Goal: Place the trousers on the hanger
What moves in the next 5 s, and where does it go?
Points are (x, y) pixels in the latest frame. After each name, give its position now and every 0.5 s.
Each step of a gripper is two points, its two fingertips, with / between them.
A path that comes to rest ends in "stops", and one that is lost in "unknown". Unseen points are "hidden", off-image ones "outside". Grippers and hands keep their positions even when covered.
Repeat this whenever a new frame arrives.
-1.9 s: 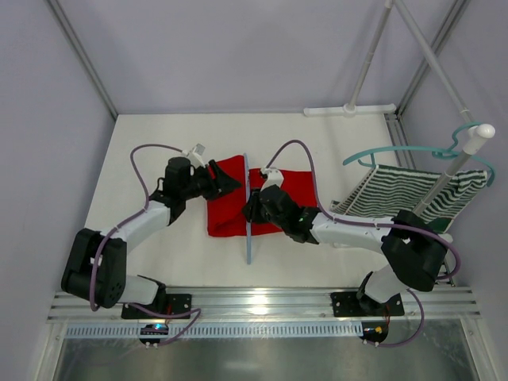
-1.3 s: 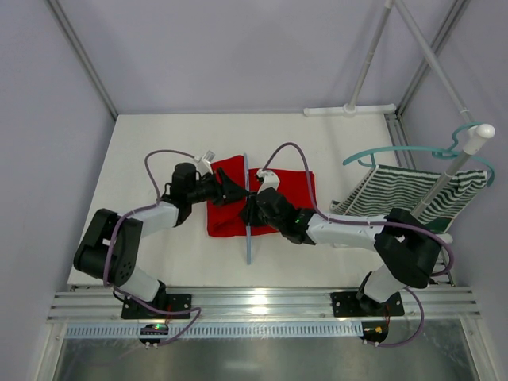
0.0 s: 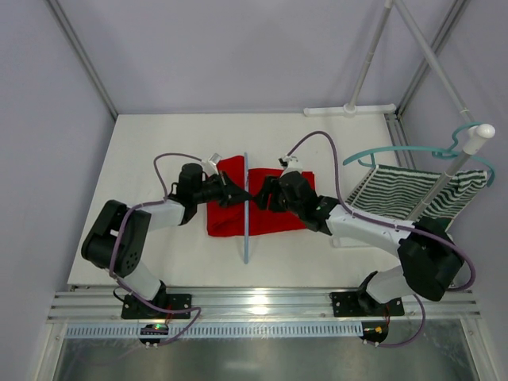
red trousers: (257, 199) (257, 199) (257, 199) (261, 200) (266, 200) (267, 199) (256, 191) (252, 188) (252, 188) (257, 188) (267, 187)
light blue hanger: (246, 207) (245, 207) (241, 206) (238, 205) (235, 204) (230, 201) (216, 184) (212, 185) (212, 187) (217, 188) (227, 189)
robot's left gripper: (251, 197)/(251, 196) (249, 197)/(249, 196) (243, 196)/(243, 195) (219, 194)/(219, 194) (217, 208)/(221, 205) (224, 204)/(225, 204) (201, 182)/(201, 182) (203, 186)/(204, 185) (203, 191)/(204, 190) (208, 192)/(209, 191) (218, 193)/(219, 192)
robot's right gripper: (255, 199)/(269, 199) (249, 201)/(262, 203) (251, 202)/(251, 202) (274, 218)/(274, 218) (268, 221)/(279, 223) (267, 213)/(283, 215) (261, 194)/(277, 196) (249, 186)/(265, 188) (245, 184)/(260, 187) (240, 183)/(240, 183) (252, 170)/(252, 170)

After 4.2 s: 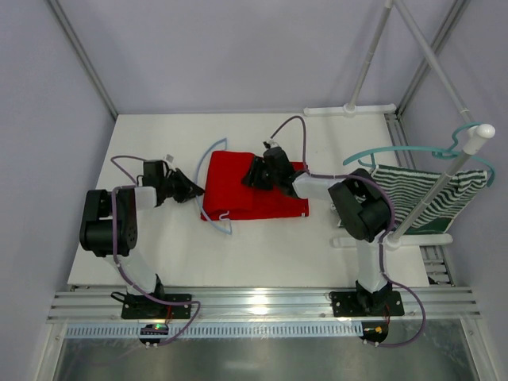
red trousers: (252, 188) (262, 187) (271, 187) (281, 187) (265, 180) (248, 175) (247, 174) (245, 172) (242, 170) (240, 173) (239, 178)
light blue hanger: (212, 187) (222, 188) (233, 191) (246, 196) (229, 188) (212, 185) (212, 188) (212, 185) (212, 181) (209, 179) (206, 178)
robot's left gripper: (203, 192)/(204, 191) (215, 193)/(216, 192) (220, 195)/(221, 194) (240, 198)/(240, 198) (216, 195)/(216, 195) (200, 197)/(200, 197) (196, 201)/(197, 200) (190, 200)/(192, 199) (196, 195)/(196, 195) (196, 187)/(196, 187) (190, 185)/(190, 185)
robot's right gripper: (242, 183)/(251, 184) (238, 178)/(238, 178) (269, 175)/(269, 175) (243, 157)/(243, 157) (253, 162)/(253, 162) (226, 159)/(226, 159) (225, 154)/(225, 154) (263, 160)/(263, 160) (265, 156)/(265, 156) (269, 161)/(281, 160) (263, 181)/(272, 182)

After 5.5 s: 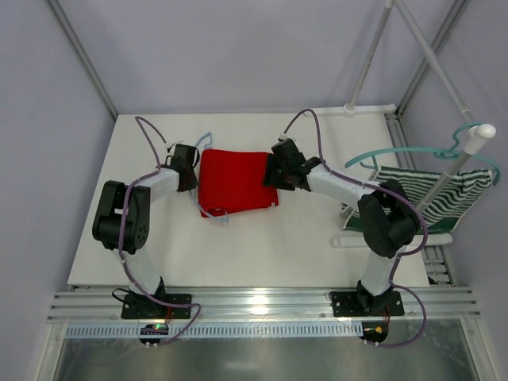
red trousers: (237, 182) (237, 182) (237, 182) (239, 182) (242, 180) (244, 182) (247, 185) stops
light blue hanger: (206, 179) (206, 180) (206, 181) (206, 184) (206, 186) (209, 188) (211, 191) (213, 194) stops
robot's left gripper: (189, 186)/(190, 186) (190, 187)/(190, 187) (189, 188)/(190, 188) (189, 191)/(189, 191) (188, 192)/(188, 192) (190, 193)/(190, 193) (193, 198)/(194, 198) (196, 203)/(196, 203) stops
robot's right gripper: (263, 185)/(277, 187) (260, 191)/(270, 192) (262, 198)/(272, 199) (270, 192)/(270, 192) (280, 182)/(280, 182) (282, 185)/(286, 186) (262, 154)/(265, 154) (271, 163)/(272, 163) (229, 179)/(229, 179) (222, 217)/(222, 217) (223, 213)/(223, 213)

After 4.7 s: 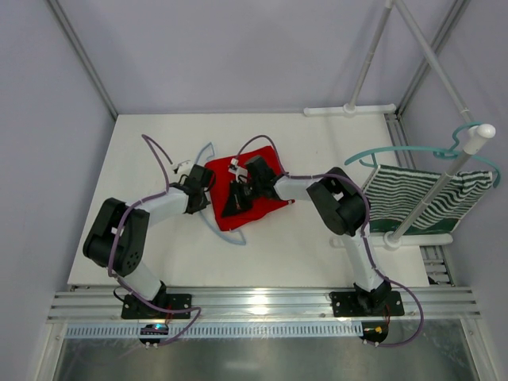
light blue hanger: (214, 196) (215, 196) (217, 195) (218, 195) (218, 200) (218, 207) (217, 210) (217, 209) (217, 205) stops
robot's left gripper: (198, 206)/(198, 206) (200, 206)/(200, 206) (202, 205)/(202, 205) (203, 205)/(203, 205) (201, 209)/(202, 209) (203, 217)/(203, 217) (201, 219)/(201, 219) (200, 217)/(200, 217) (199, 206)/(200, 206) stops
robot's right gripper: (224, 216)/(224, 216) (212, 188)/(212, 188) (216, 185)/(216, 185) (229, 209)/(229, 209) (237, 232)/(237, 232) (250, 202)/(250, 202) (268, 193)/(269, 193) (286, 189)/(286, 189) (274, 194)/(282, 192) (226, 233)/(240, 219) (212, 227)/(225, 212)

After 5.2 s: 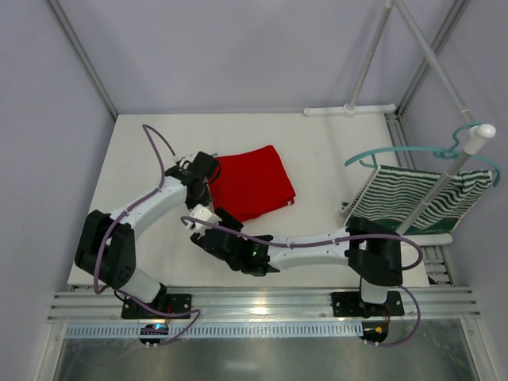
red trousers: (251, 183) (251, 183) (251, 183) (249, 183) (249, 182) (249, 180) (254, 180) (261, 176) (267, 166) (272, 157) (294, 131)
light blue hanger: (217, 203) (217, 203) (217, 203) (213, 203) (214, 199) (215, 197) (221, 191) (234, 182) (256, 169) (275, 156) (291, 131)
robot's left gripper: (200, 206)/(200, 206) (202, 206)/(202, 206) (202, 206)/(202, 206) (195, 197)/(200, 195) (158, 167)/(167, 159) (165, 207)/(165, 207) (218, 208)/(218, 208) (238, 179)/(238, 179) (262, 158)/(262, 158) (256, 145)/(259, 142) (228, 161)/(248, 149)
robot's right gripper: (209, 231)/(222, 216) (209, 230)/(223, 216) (208, 225)/(216, 216) (209, 218)/(210, 218) (214, 218)/(214, 218) (214, 210)/(215, 210) (216, 203)/(217, 202) (232, 190)/(233, 189) (258, 165)/(259, 165) (267, 153)/(268, 153) (279, 124)/(280, 124)

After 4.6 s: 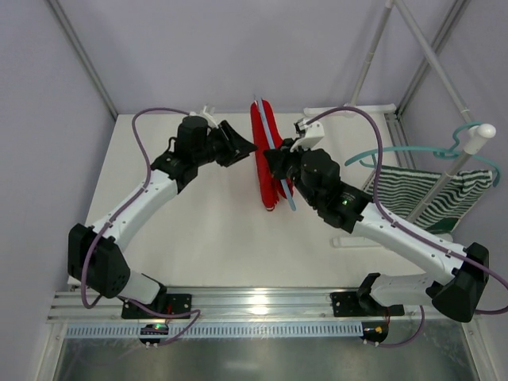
red trousers: (271, 156) (303, 121) (341, 101) (366, 99) (376, 105) (383, 112) (391, 120) (389, 124) (385, 128) (391, 126) (395, 123)
light blue hanger: (275, 154) (298, 122) (325, 92) (348, 80) (361, 83) (370, 87) (379, 90) (381, 93) (381, 96) (385, 100) (387, 104)
robot's left gripper: (249, 152)/(256, 147) (225, 162)/(247, 152) (214, 185)/(238, 179) (206, 187)/(232, 183) (206, 189)/(232, 185) (205, 192)/(231, 187) (205, 192)/(231, 187) (205, 192)/(231, 187) (204, 192)/(230, 188) (202, 187)/(228, 182) (196, 173)/(222, 172)
robot's right gripper: (267, 149)/(268, 149) (287, 117)/(288, 117) (315, 87)/(316, 87) (334, 76)/(334, 77) (350, 78)/(350, 79) (358, 78)/(359, 79) (371, 77)/(371, 78) (381, 81)/(381, 82) (375, 65)/(382, 88) (367, 68)/(385, 94) (275, 123)/(303, 126)

